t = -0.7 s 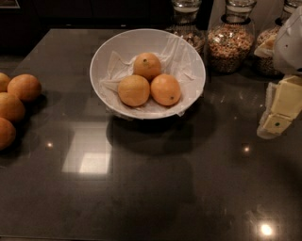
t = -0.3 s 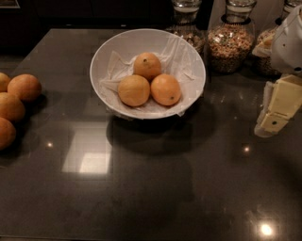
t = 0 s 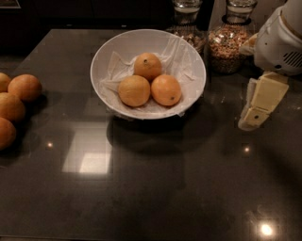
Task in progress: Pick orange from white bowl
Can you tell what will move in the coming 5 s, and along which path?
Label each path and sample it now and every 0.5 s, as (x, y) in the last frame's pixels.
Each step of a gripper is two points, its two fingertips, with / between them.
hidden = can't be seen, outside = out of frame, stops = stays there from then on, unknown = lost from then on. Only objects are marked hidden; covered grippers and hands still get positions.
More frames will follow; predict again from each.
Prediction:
robot gripper: (245, 126)/(242, 50) (221, 115)/(218, 44) (208, 107)/(204, 41) (198, 103)/(194, 40) (182, 100)/(184, 42) (177, 100)/(181, 44) (173, 99)/(179, 44) (172, 99)/(179, 46) (169, 100)/(177, 51) (166, 98)/(172, 58) (165, 98)/(170, 62)

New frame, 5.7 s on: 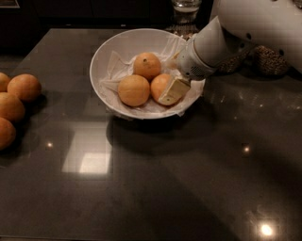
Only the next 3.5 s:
orange: (166, 90) (166, 90) (166, 90) (166, 90) (166, 90) (167, 88) (170, 82) (174, 68)
orange: (147, 67) (147, 67) (147, 67) (147, 67) (147, 67) (148, 67) (149, 68) (162, 86)
robot gripper: (163, 102)/(168, 65) (160, 105)/(165, 67) (160, 107)/(164, 69) (161, 107)/(165, 72) (161, 107)/(165, 73) (162, 105)/(166, 72) (166, 99)/(170, 66) (172, 88)/(176, 53)

